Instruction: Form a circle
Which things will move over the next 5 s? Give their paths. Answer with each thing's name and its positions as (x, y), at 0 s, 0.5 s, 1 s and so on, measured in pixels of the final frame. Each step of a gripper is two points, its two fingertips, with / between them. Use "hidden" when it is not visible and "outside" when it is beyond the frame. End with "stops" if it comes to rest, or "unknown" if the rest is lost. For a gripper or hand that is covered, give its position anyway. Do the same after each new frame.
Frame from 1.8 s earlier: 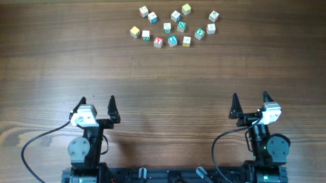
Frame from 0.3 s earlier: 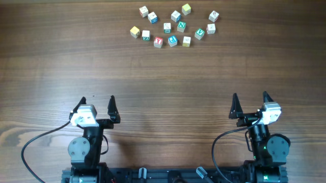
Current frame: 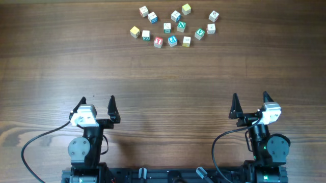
robot's left gripper: (85, 99)/(111, 97) (83, 90)/(112, 91) (107, 39)/(135, 42) (145, 26)/(168, 31) (151, 41)/(167, 46) (157, 44)/(160, 45) (186, 59)/(190, 61) (207, 77)/(211, 80) (209, 74)/(213, 77) (204, 68)/(209, 72) (203, 67)/(211, 73)

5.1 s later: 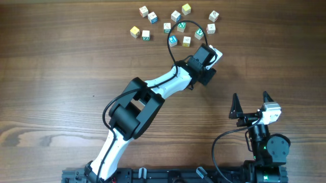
robot's left gripper: (203, 67)/(211, 74) (201, 64)/(210, 71) (189, 20)/(211, 33) outside/(190, 2) (173, 21)/(191, 28) (178, 24)/(194, 31) (182, 24)/(189, 27) (183, 24)/(186, 26) (193, 20)/(197, 22) (214, 42)/(218, 45) (216, 56)/(219, 59)

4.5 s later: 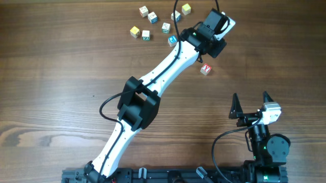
robot's left gripper: (214, 42)/(218, 45) (216, 56)/(219, 59) (219, 57)/(221, 61) (217, 62)/(219, 66) (216, 60)/(219, 66) (216, 53)/(223, 69) (206, 38)/(221, 53) (198, 49)/(199, 49) (202, 48)/(203, 49) (216, 53)/(217, 54) (218, 58)/(218, 58)

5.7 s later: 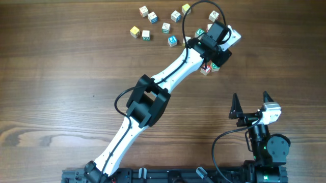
robot's left gripper: (226, 55)/(226, 55) (230, 70)/(230, 70) (228, 68)/(228, 68) (225, 69)/(225, 69) (228, 66)/(228, 66) (225, 64)/(225, 64) (224, 65)/(224, 65) (215, 49)/(215, 49) (205, 50)/(205, 50) (208, 59)/(208, 59) (210, 62)/(210, 62)

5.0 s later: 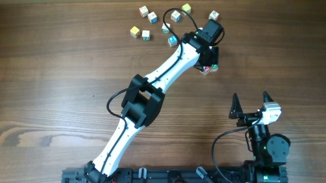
robot's left gripper: (210, 62)/(210, 62) (211, 60)/(211, 60) (211, 58)/(211, 58) (210, 57)/(210, 57) (210, 54)/(210, 54) (211, 60)/(211, 60) (210, 61)/(210, 61) (210, 61)/(210, 61) (213, 61)/(213, 61) (215, 57)/(215, 57) (222, 58)/(222, 58)

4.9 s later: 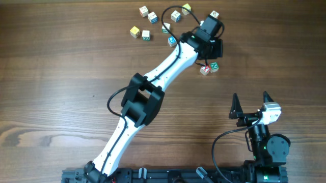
robot's left gripper: (217, 53)/(217, 53) (223, 71)/(223, 71) (217, 72)/(217, 72) (214, 71)/(215, 71) (215, 73)/(215, 73) (207, 51)/(207, 51) (192, 42)/(196, 42) (137, 24)/(163, 23) (90, 15)/(121, 9) (38, 38)/(79, 27) (23, 64)/(67, 52)
robot's right gripper: (235, 94)/(262, 92) (235, 94)/(262, 92) (235, 94)/(262, 92) (235, 94)/(262, 92) (235, 94)/(262, 92) (235, 94)/(262, 92) (235, 94)/(262, 92) (235, 94)/(262, 92) (235, 94)/(262, 92) (249, 88)/(248, 97) (238, 92)/(250, 96)

